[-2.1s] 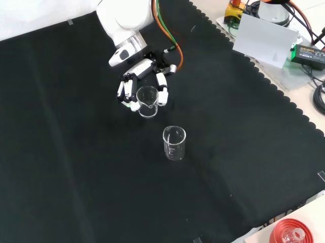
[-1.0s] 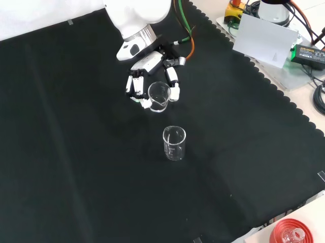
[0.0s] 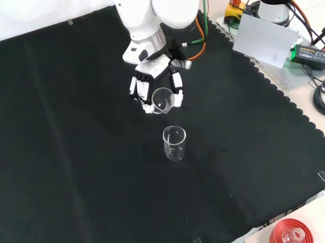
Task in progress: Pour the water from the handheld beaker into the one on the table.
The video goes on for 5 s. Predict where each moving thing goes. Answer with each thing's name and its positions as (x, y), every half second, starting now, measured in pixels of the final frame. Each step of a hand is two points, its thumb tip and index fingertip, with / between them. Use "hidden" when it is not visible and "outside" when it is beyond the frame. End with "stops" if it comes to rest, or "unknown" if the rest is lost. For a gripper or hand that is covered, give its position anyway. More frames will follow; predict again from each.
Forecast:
clear glass beaker: (162, 101) (162, 104) (162, 107) (164, 109) (165, 110) (165, 111) (166, 112) (169, 113) (171, 113) stops
white five-fingered robot hand: (177, 105)/(151, 111) (176, 110)/(150, 116) (176, 112)/(150, 118) (177, 114)/(151, 120) (177, 115)/(152, 122) (177, 116)/(152, 123) (179, 116)/(153, 124) (181, 117)/(156, 125) (183, 117)/(158, 126) stops

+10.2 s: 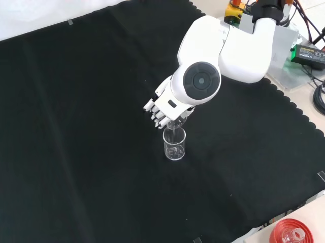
clear glass beaker: (175, 114) (175, 114) (176, 115) (175, 115) (175, 114) (175, 114) (175, 112) (175, 112) (175, 110) (174, 107) (171, 105)
white five-fingered robot hand: (185, 116)/(161, 127) (186, 116)/(162, 128) (186, 116)/(163, 129) (186, 116)/(163, 128) (186, 116)/(163, 128) (186, 115)/(163, 127) (186, 114)/(162, 125) (186, 113)/(162, 125) (186, 112)/(161, 123) (186, 109)/(159, 120) (184, 107)/(156, 117)

